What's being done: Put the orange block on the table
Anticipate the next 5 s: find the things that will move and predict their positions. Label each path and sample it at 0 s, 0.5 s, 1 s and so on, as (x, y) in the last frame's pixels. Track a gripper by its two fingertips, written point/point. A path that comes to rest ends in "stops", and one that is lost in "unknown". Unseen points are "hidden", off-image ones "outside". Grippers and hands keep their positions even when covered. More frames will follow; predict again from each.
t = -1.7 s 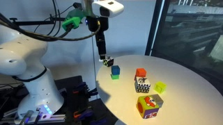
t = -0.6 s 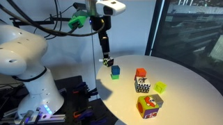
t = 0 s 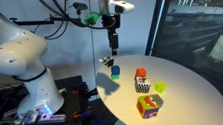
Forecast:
gripper: (113, 56)/(111, 48) (122, 55)/(119, 49) (130, 55)/(126, 49) (134, 57)/(130, 52) (138, 60)/(134, 56) (140, 61)/(136, 56) (140, 61)/(135, 56) (140, 62)/(135, 57) (141, 66)/(137, 61) (143, 68)/(138, 62) (144, 70)/(139, 65)

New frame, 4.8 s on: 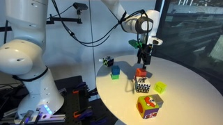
orange block: (141, 73) (141, 73) (141, 73) (140, 72) (138, 71) (136, 70) (133, 70) (131, 70) (130, 71) stops
gripper: (144, 69)/(139, 64) (145, 72)/(140, 66) (144, 73)/(140, 68) (143, 74)/(140, 71) (141, 72)/(139, 69) (138, 70)/(135, 67) (134, 69)/(131, 66) (132, 70)/(130, 67) (132, 70)/(128, 67) (133, 67)/(128, 63) (131, 63)/(126, 60)

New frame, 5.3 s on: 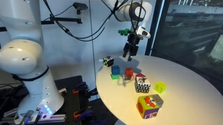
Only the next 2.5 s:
gripper: (129, 61)/(124, 58) (125, 56)/(121, 53) (123, 51)/(119, 48) (121, 44)/(117, 41) (120, 38)/(115, 36) (119, 38)/(115, 35)

